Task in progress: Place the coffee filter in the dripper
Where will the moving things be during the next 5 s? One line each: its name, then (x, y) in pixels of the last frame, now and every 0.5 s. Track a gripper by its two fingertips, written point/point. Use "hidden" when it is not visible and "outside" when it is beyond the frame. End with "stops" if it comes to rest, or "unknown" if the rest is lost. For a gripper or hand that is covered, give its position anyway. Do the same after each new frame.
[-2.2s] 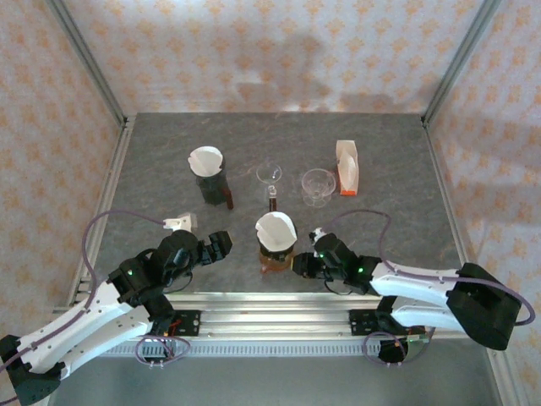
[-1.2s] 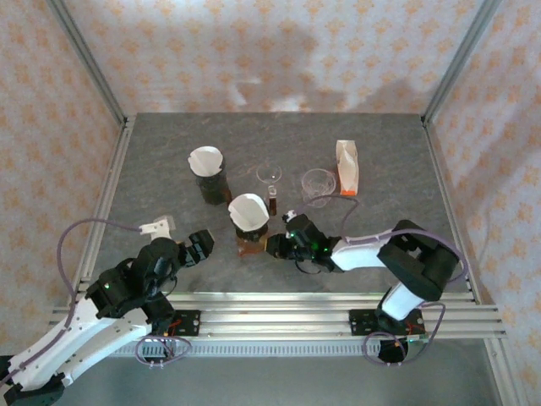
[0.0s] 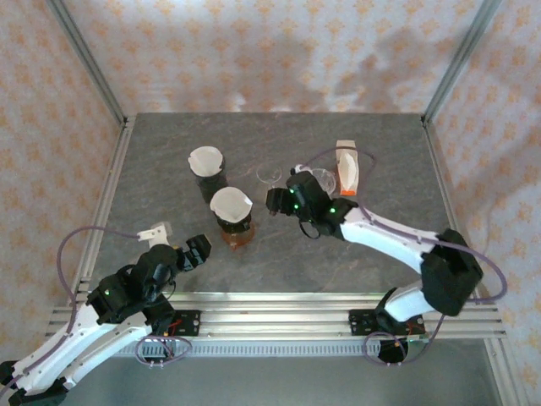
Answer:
glass server with wooden handle: (270, 184) (270, 184) (275, 203) (286, 235) (291, 249) stops
clear glass dripper: (318, 187) (318, 187) (318, 187) (318, 187) (318, 187) (318, 187) (316, 187) (312, 186) (309, 196) (292, 229) (291, 233)
robot's left gripper: (178, 248)/(204, 238) (183, 247)/(208, 239) (184, 241)/(208, 233) (182, 236)/(206, 229) (182, 237)/(207, 229) (184, 238)/(209, 231) stops
robot's right gripper: (272, 197)/(290, 199) (265, 193)/(282, 193) (277, 200)/(282, 200) (287, 249)/(292, 247) (290, 261)/(303, 257) (322, 207)/(340, 212) (323, 186)/(335, 193) (325, 189)/(325, 189) (326, 196)/(326, 196) (310, 228)/(310, 228) (306, 230)/(307, 230)

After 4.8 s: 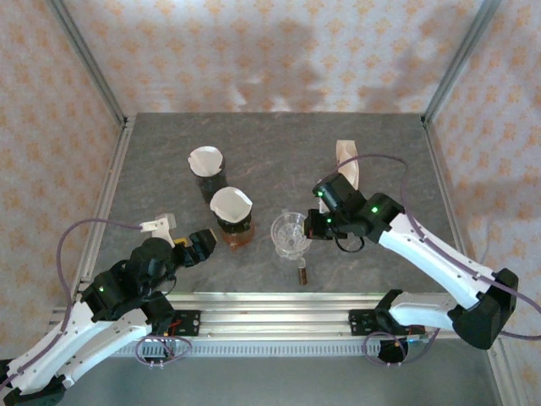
white paper coffee filter: (347, 168) (347, 168) (347, 168) (347, 168) (347, 168) (347, 168) (347, 168) (347, 168) (347, 168) (355, 166) (342, 184)
robot's left gripper: (186, 240)/(212, 232) (186, 240)/(212, 232) (186, 239)/(211, 232) (191, 240)/(217, 234) (193, 238)/(218, 233) (194, 238)/(220, 233) (197, 237)/(223, 232) (197, 237)/(223, 232) (197, 238)/(223, 232) (196, 237)/(222, 232) (194, 234)/(220, 228)
robot's right gripper: (307, 230)/(307, 230) (307, 229)/(307, 229) (301, 227)/(311, 228) (317, 210)/(334, 212) (345, 175)/(355, 177) (341, 160)/(352, 163) (339, 153)/(348, 156) (341, 155)/(345, 157) (343, 156)/(343, 156) (355, 148)/(355, 148) (335, 195)/(335, 195)

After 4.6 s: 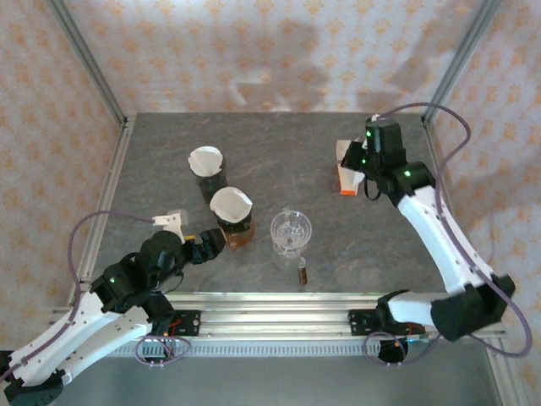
white paper coffee filter: (357, 165) (338, 188) (319, 212) (301, 231) (293, 229) (290, 227) stops
robot's left gripper: (196, 237)/(222, 232) (194, 233)/(220, 227) (195, 232)/(221, 227) (206, 232)/(233, 228) (214, 232)/(241, 230) (243, 224)/(265, 226) (258, 226)/(274, 230) (257, 226)/(275, 230) (261, 229)/(276, 231) stops
robot's right gripper: (353, 151)/(353, 151) (334, 202)/(334, 202) (316, 217)/(316, 217) (294, 214)/(294, 214) (283, 221)/(287, 221) (293, 210)/(311, 207) (299, 217)/(310, 214) (304, 217)/(304, 217) (307, 218)/(307, 218) (300, 220)/(316, 214) (296, 223)/(315, 217)

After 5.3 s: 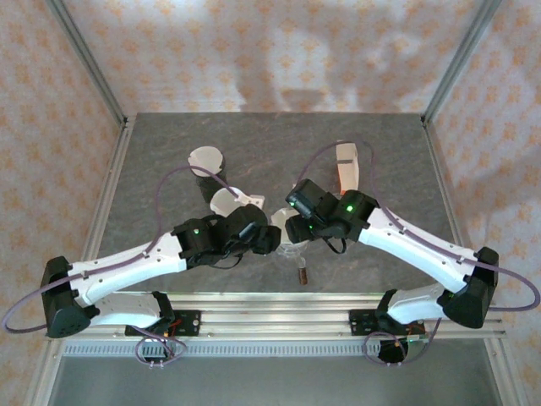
robot's right gripper: (294, 230)/(313, 223) (296, 236)/(314, 230) (293, 232)/(314, 226) (290, 227)/(311, 221) (293, 232)/(314, 226) (293, 235)/(314, 228) (293, 235)/(314, 229) (292, 235)/(313, 228) (296, 227)/(318, 221) (304, 225)/(326, 219) (305, 230)/(325, 225)

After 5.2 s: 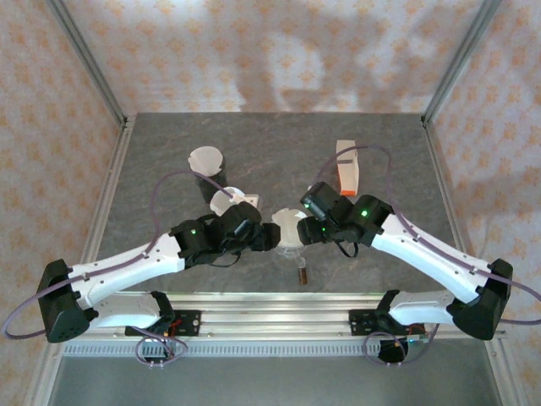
robot's left gripper: (257, 231)/(276, 232) (257, 231)/(276, 232) (256, 230)/(276, 231) (256, 230)/(276, 231) (255, 230)/(277, 231) (253, 228)/(276, 228) (230, 207)/(260, 207) (140, 188)/(174, 174) (127, 205)/(158, 193) (140, 203)/(169, 192) (152, 192)/(181, 185)
robot's right gripper: (306, 231)/(326, 226) (299, 223)/(321, 217) (290, 214)/(312, 209) (294, 210)/(317, 205) (302, 208)/(325, 204) (302, 207)/(326, 203) (308, 204)/(332, 200) (321, 197)/(355, 197) (323, 195)/(358, 196) (327, 194)/(363, 196) (341, 193)/(377, 198)

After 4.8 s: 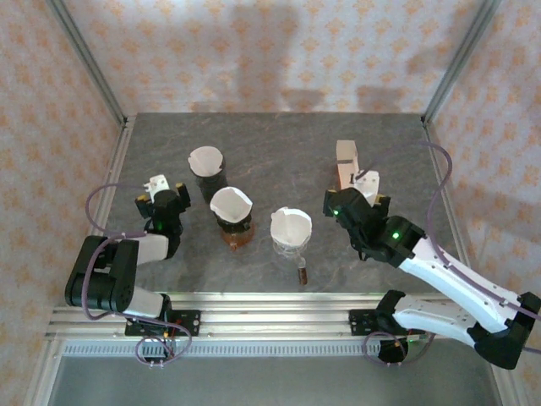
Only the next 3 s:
robot's right gripper: (336, 192)/(372, 196) (362, 185)/(397, 196) (386, 195)/(416, 209) (375, 184)/(403, 194) stops

